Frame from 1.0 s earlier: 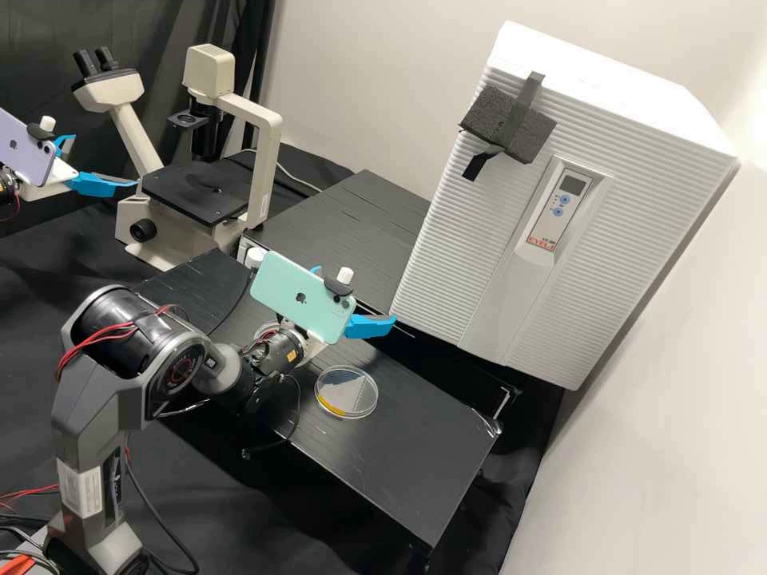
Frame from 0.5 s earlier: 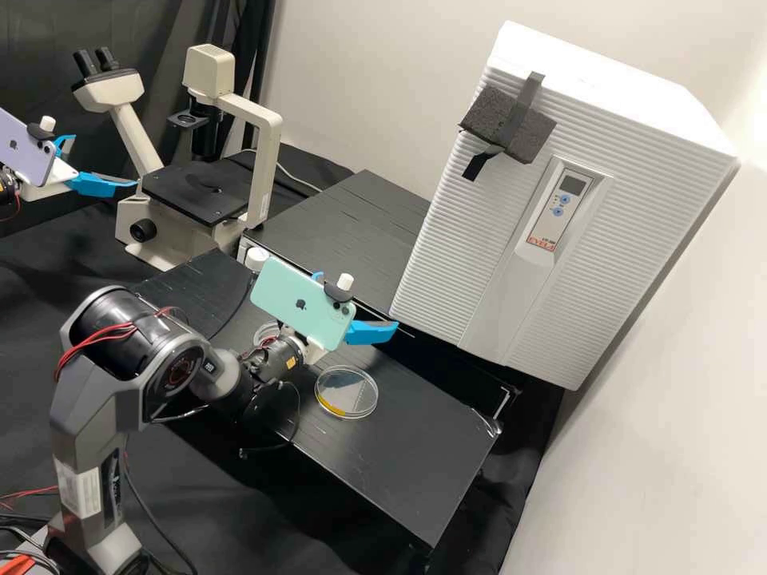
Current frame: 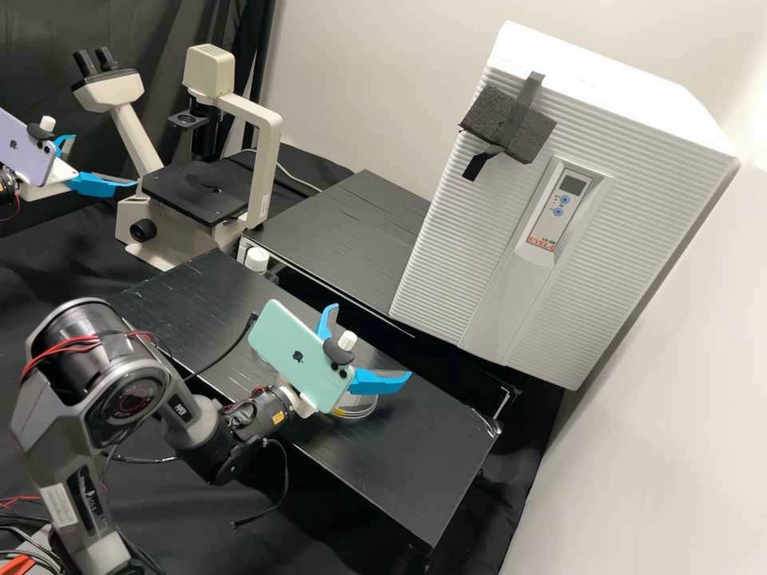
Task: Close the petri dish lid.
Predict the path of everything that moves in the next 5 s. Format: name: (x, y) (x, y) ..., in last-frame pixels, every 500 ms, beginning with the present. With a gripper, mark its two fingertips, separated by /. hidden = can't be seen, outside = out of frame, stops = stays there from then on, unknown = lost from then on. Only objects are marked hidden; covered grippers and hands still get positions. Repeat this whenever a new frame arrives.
clear petri dish lid with yellow tape: (346, 392) (346, 392) (346, 392) (346, 392) (346, 392) (346, 392) (345, 390) (346, 389) (344, 379) (339, 353) (282, 301)
robot's right gripper: (403, 381)/(327, 310) (399, 420)/(326, 344) (396, 433)/(323, 351) (390, 416)/(309, 343) (384, 430)/(302, 362) (382, 430)/(300, 363) (365, 404)/(305, 360) (370, 409)/(312, 364) (373, 410)/(316, 363) (370, 383)/(309, 334) (311, 315)/(242, 280)

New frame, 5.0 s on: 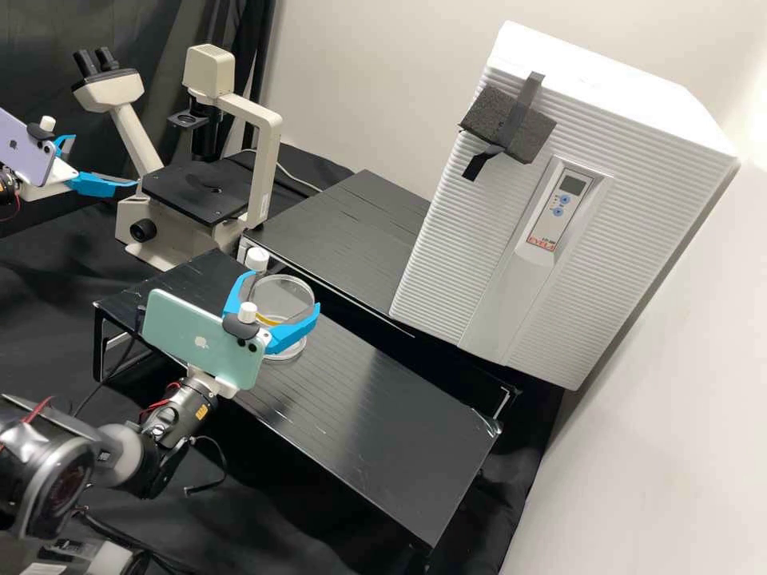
clear petri dish lid with yellow tape: (282, 301) (265, 319) (267, 323) (270, 327) stops
robot's right gripper: (311, 315)/(242, 280) (293, 325)/(227, 297) (297, 337)/(233, 310) (309, 348)/(219, 310) (311, 342)/(221, 301) (324, 345)/(237, 275) (300, 344)/(210, 291) (303, 366)/(219, 315) (300, 361)/(241, 327) stops

